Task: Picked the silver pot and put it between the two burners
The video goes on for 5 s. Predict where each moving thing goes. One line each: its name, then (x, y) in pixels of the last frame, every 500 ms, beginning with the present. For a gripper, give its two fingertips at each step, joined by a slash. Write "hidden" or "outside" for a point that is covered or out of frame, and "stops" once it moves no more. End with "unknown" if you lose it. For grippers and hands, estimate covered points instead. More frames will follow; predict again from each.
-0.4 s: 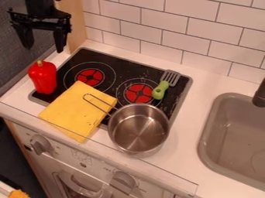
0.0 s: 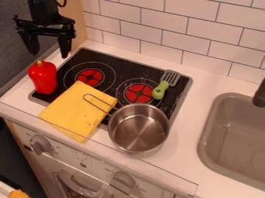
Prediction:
silver pot: (137, 129) (137, 129) (137, 129) (137, 129) (137, 129) (142, 128) (145, 117) (148, 105) (134, 67) (136, 53) (116, 57)
black gripper: (34, 54)/(65, 57) (74, 75)/(105, 83) (113, 96)/(146, 109) (136, 124)/(168, 142) (145, 150)/(177, 170) (153, 155)/(168, 165) (160, 142)/(172, 149) (167, 129)/(175, 133) (151, 85)/(156, 87) (149, 67)/(154, 69) (128, 65)/(132, 67)

